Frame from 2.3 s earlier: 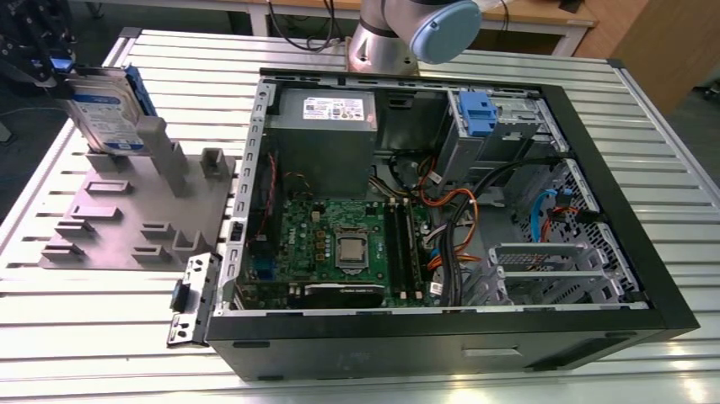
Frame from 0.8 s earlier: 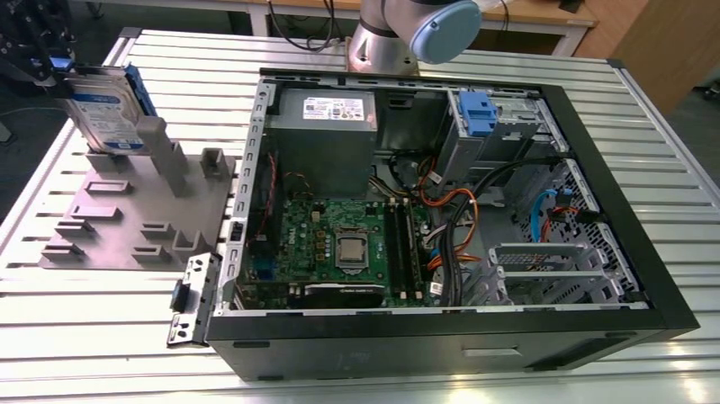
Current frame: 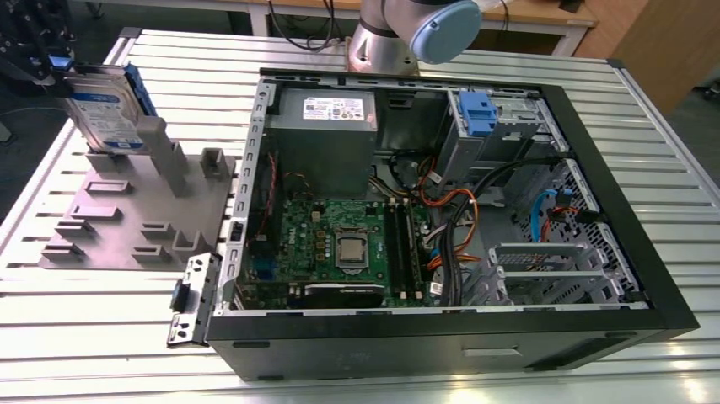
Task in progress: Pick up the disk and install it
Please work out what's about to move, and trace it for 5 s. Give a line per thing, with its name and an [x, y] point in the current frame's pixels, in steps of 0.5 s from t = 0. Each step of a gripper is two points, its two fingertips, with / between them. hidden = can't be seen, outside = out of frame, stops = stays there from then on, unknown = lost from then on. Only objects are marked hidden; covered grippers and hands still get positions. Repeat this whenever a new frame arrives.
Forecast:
hard disk in blue caddy: [109, 110] [108, 108] [107, 106] [106, 104] [104, 100] [102, 96] stops
gripper: [78, 83]/[68, 96] [77, 82]/[67, 95] [76, 80]/[66, 94] [74, 77]/[64, 90] [71, 71]/[60, 85] [69, 68]/[59, 82] stops

